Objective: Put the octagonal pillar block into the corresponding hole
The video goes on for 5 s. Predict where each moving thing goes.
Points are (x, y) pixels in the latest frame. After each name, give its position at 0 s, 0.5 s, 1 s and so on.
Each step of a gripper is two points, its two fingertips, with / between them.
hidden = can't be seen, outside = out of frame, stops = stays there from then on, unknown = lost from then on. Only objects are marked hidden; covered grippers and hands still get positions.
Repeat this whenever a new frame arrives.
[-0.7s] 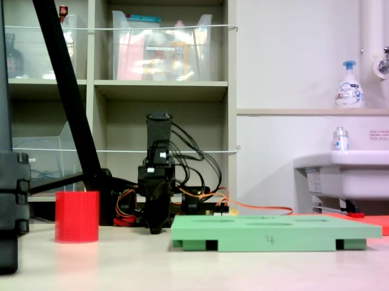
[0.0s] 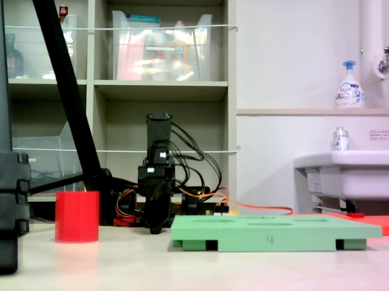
red octagonal pillar block: (77, 217) (77, 217) (77, 217) (77, 217) (77, 217) (76, 217) (74, 216) (77, 213) (140, 160) (205, 177) (214, 196)
black robot gripper: (154, 231)/(156, 233) (128, 222)/(148, 233) (103, 210)/(139, 229) (81, 184)/(128, 207) (59, 158)/(117, 186) (48, 176)/(108, 199) (40, 206)/(99, 220) (50, 202)/(102, 212) (120, 148)/(169, 158) (184, 167)/(234, 171) (193, 185)/(243, 191)

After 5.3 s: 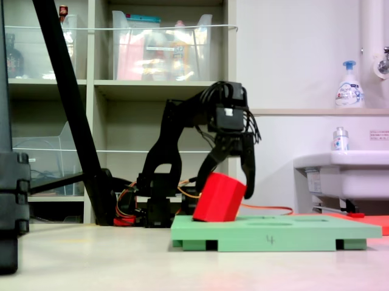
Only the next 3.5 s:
red octagonal pillar block: (219, 201) (219, 204) (218, 204) (216, 206) (211, 215) stops
black robot gripper: (199, 191)/(247, 198) (198, 193)/(247, 201) (196, 194)/(245, 201) (189, 186)/(242, 198) (164, 129)/(219, 157) (144, 47)/(159, 52) (151, 162)/(157, 165) (154, 231)/(156, 233)

